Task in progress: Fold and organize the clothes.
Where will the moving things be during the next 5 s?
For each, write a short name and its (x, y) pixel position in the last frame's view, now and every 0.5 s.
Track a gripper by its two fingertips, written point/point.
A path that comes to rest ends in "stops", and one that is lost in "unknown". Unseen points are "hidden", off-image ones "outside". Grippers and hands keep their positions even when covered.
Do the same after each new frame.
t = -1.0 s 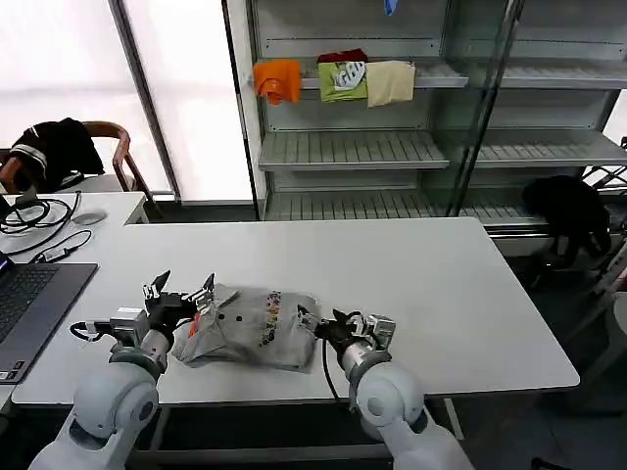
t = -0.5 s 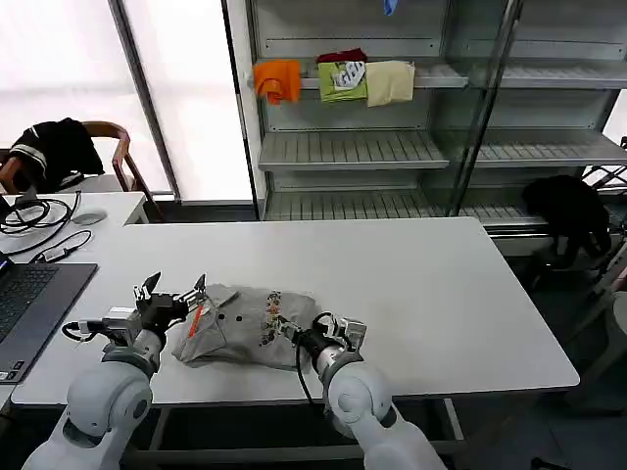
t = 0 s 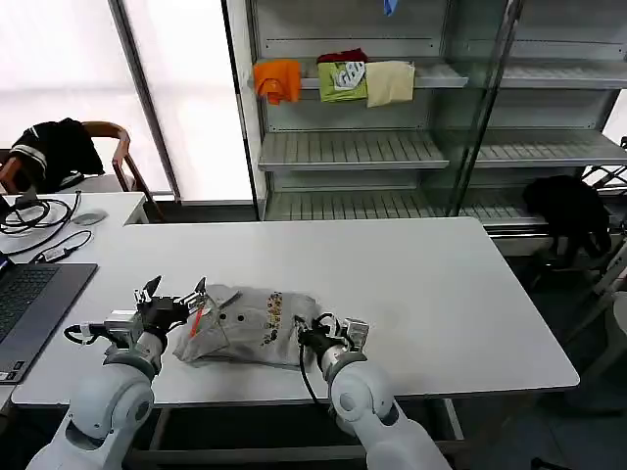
folded gray polo shirt: (248, 326) (271, 321) (318, 309) (346, 303) stops
robot's left gripper: (165, 275)/(203, 276) (167, 277)/(204, 278) (173, 278)/(210, 278) (177, 280)/(214, 281) (186, 287)/(222, 287) (189, 290)/(225, 291) (189, 293)/(225, 293) (188, 294)/(224, 294) (187, 293)/(224, 292) (192, 293)/(229, 291) (187, 290)/(225, 288)
robot's right gripper: (302, 315)/(302, 315) (319, 310)/(319, 310) (366, 289)/(366, 289) (384, 281)/(414, 277) (379, 273)/(411, 269) (365, 294)/(397, 292) (370, 314)/(401, 316) (376, 316)/(407, 319) (415, 269)/(452, 270) (466, 261)/(509, 261) (472, 268)/(515, 267)

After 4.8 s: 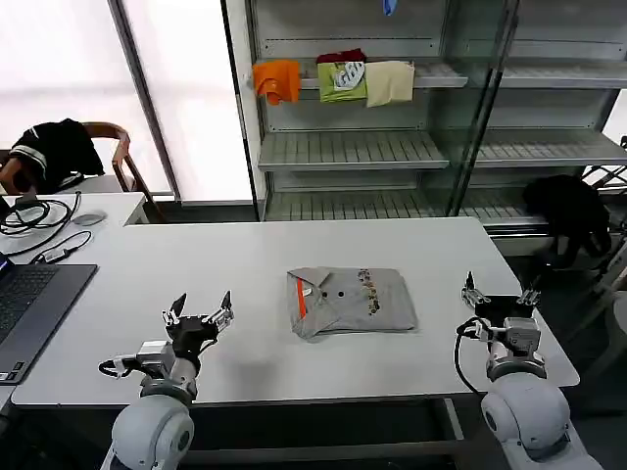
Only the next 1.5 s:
robot's right gripper: (473, 266)/(516, 265) (465, 270)/(508, 268) (461, 270)/(504, 268) (457, 273)/(499, 270)

